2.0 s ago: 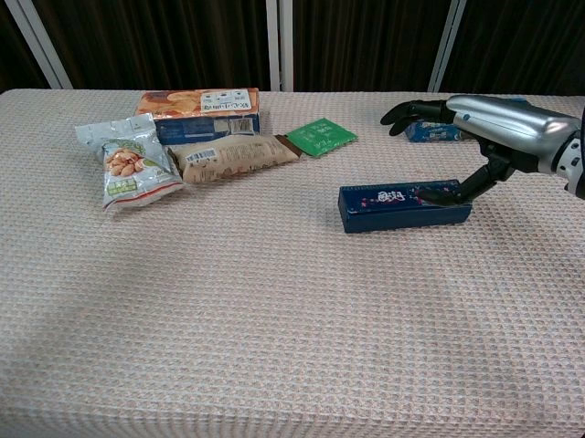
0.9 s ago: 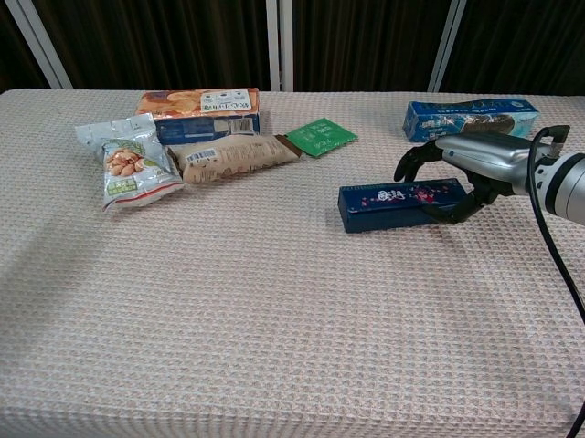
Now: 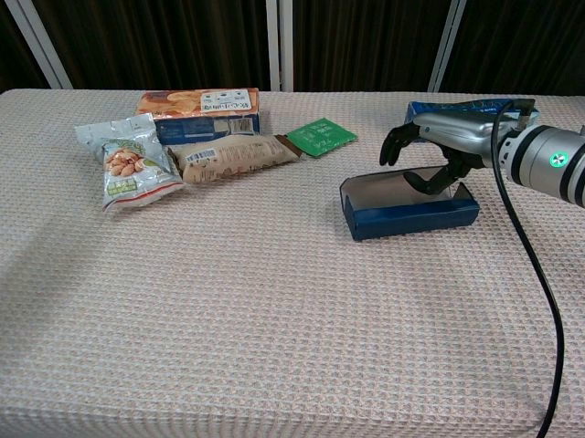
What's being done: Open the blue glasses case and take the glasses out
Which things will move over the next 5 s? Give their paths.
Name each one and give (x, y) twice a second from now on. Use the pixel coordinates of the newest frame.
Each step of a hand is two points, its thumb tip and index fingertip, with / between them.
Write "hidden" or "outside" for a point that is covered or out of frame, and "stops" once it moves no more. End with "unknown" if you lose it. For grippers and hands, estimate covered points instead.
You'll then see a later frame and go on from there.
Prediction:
blue glasses case: (408, 203) (402, 199) (402, 199) (403, 214) (397, 228) (418, 229) (473, 226) (473, 226) (463, 225) (412, 220) (399, 216)
round wire-frame glasses: hidden hidden hidden hidden hidden hidden (443, 225) (443, 225) (434, 222) (385, 205) (373, 196)
five-fingered robot hand: (406, 175)/(391, 163) (398, 139)/(375, 109) (472, 181)/(426, 193) (451, 201)/(406, 216) (377, 189)/(341, 210) (373, 198)/(363, 219) (438, 185)/(419, 191) (459, 212)/(422, 186) (435, 214)/(393, 183) (380, 195)/(346, 161) (373, 189)/(350, 169)

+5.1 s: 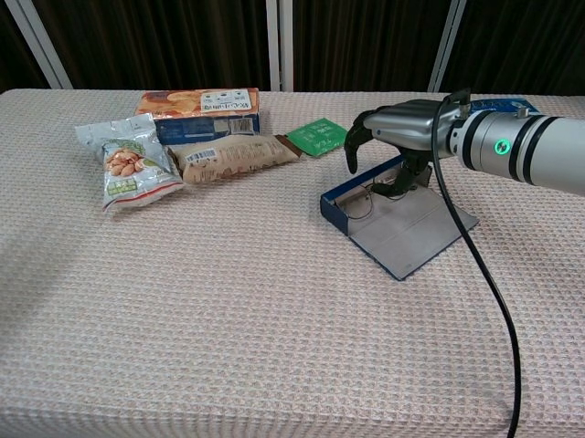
blue glasses case: (398, 215) (398, 215) (397, 215) (391, 208) (368, 190) (357, 190) (369, 190) stops
round wire-frame glasses: (372, 194) (372, 195) (373, 195) (369, 188) (364, 178) (381, 224) (392, 224) (392, 224) (392, 224) (386, 223) (343, 231)
five-fingered robot hand: (374, 188)/(353, 172) (376, 185)/(359, 174) (375, 180)/(365, 172) (371, 171)/(362, 165) (358, 148)/(350, 137) (351, 147)/(339, 130) (372, 156)/(347, 124) (405, 206)/(384, 187) (398, 221)/(386, 208) (387, 218)/(387, 214) (345, 228)/(343, 222)

